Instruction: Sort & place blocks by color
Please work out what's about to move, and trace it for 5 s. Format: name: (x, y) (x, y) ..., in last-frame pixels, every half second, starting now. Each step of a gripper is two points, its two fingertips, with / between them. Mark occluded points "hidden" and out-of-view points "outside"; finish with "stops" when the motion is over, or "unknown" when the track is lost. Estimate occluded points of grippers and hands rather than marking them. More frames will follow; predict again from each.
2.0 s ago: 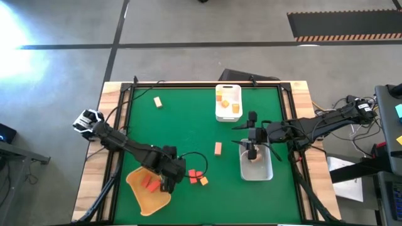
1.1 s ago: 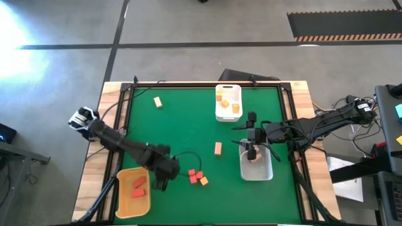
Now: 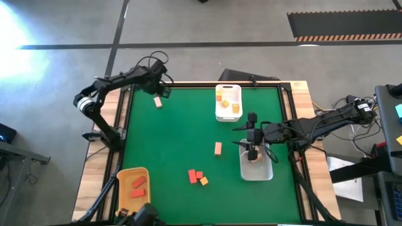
tan wooden block: (158, 102) (158, 102) (158, 102) hidden hidden (157, 103) hidden (174, 97) (184, 110) (195, 126) (207, 142)
robot's left gripper: (155, 92)/(160, 94) (151, 100)/(158, 102) (152, 100)/(160, 101) (155, 98)/(163, 99) (148, 104)/(155, 107) (153, 100)/(161, 102) (154, 106)/(161, 108) (162, 104)/(165, 106) (199, 129)/(200, 135) (207, 144)/(207, 150) (208, 143)/(209, 152)
robot's right gripper: (233, 141)/(232, 131) (233, 141)/(233, 131) (233, 141)/(233, 131) (233, 141)/(233, 131) (233, 141)/(233, 131) (233, 141)/(233, 131) (233, 141)/(233, 131) (232, 141)/(232, 131) (217, 143)/(218, 132) (208, 150)/(208, 138) (208, 148)/(207, 142)

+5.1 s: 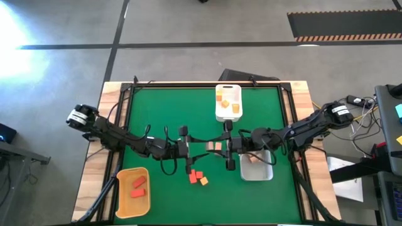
tan wooden block: (210, 146) hidden hidden (251, 168) stops
robot's left gripper: (208, 143)/(209, 153) (207, 140)/(209, 151) (207, 138)/(209, 149) (206, 138)/(208, 149) (205, 140)/(207, 151) (199, 164)/(197, 174) (194, 170)/(189, 179) (195, 171)/(189, 178) (195, 171)/(189, 178) (196, 172)/(190, 179) (192, 174)/(189, 179)
robot's right gripper: (208, 148)/(207, 142) (222, 149)/(222, 144) (251, 158)/(252, 154) (252, 166)/(254, 156) (252, 166)/(253, 157) (250, 163)/(251, 154) (248, 164)/(248, 155) stops

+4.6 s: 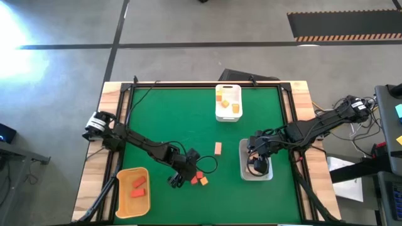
long red block: (193, 178) (195, 172) (197, 167) (198, 160) hidden (121, 186) hidden hidden (131, 180) stops
robot's left gripper: (195, 172)/(189, 180) (192, 174)/(189, 178) (193, 168)/(191, 172) (194, 159)/(193, 164) (160, 170)/(161, 175) (125, 183)/(127, 187) (120, 180)/(123, 187) (124, 184)/(128, 191) (170, 171)/(170, 180) (190, 149)/(189, 157) (190, 133)/(190, 141)
robot's right gripper: (248, 164)/(248, 155) (247, 163)/(248, 154) (243, 161)/(243, 152) (234, 157)/(232, 146) (233, 157)/(230, 146) (233, 157)/(230, 146) (233, 158)/(230, 147) (233, 158)/(231, 147) (227, 161)/(225, 150) (223, 150)/(223, 139) (227, 150)/(225, 141)

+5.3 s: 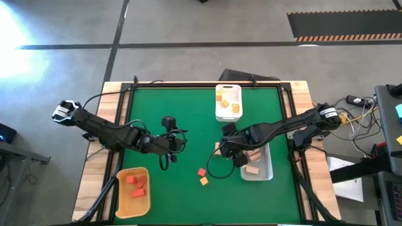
robot's right gripper: (226, 152)/(223, 142) (225, 153)/(222, 144) (222, 150)/(218, 139) (222, 155)/(215, 144) (221, 153)/(212, 145) (218, 156)/(212, 151) (215, 152)/(213, 149) (226, 153)/(225, 148) (245, 161)/(245, 156) (252, 163)/(253, 156) (242, 161)/(242, 152)

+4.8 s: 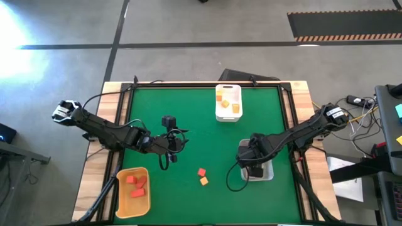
red cube: (202, 172) (202, 172) (202, 172) (203, 173) (203, 173) (204, 173) (204, 173) (203, 173) (188, 176) (150, 189) (125, 198)
robot's left gripper: (188, 131)/(189, 139) (192, 133)/(192, 141) (201, 164)/(199, 171) (203, 170)/(201, 177) (205, 170)/(203, 178) (206, 169)/(204, 176) (207, 168)/(204, 178) (205, 170)/(204, 175) (190, 172)/(189, 177) (130, 188)/(132, 193) (126, 195)/(129, 202)
robot's right gripper: (251, 164)/(251, 155) (227, 162)/(226, 152) (221, 161)/(219, 151) stops

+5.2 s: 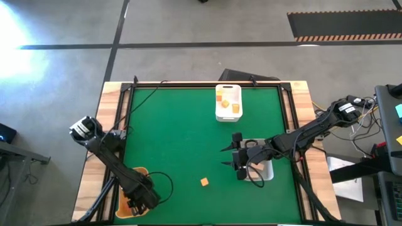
red cube: hidden (132, 208) (142, 205) (141, 205) (136, 206) stops
orange cube: (204, 182) (204, 182) (204, 182) (204, 182) (204, 182) (203, 180) (203, 179) hidden hidden hidden (234, 94)
robot's left gripper: (127, 196)/(129, 202) (150, 190)/(151, 197) (177, 186)/(176, 194) (167, 195)/(167, 203) (153, 202)/(153, 209) (161, 194)/(161, 202) (166, 189)/(166, 197) (175, 176)/(174, 183) (182, 156)/(181, 164) (184, 150)/(182, 158) (170, 140)/(170, 141)
robot's right gripper: (220, 162)/(219, 153) (221, 166)/(219, 156) (218, 179)/(215, 166) (209, 192)/(205, 179) (204, 185)/(201, 174) (202, 185)/(200, 177) (202, 182)/(201, 177) (215, 132)/(216, 128) (228, 96)/(231, 91) (222, 102)/(225, 95) (228, 125)/(229, 118)

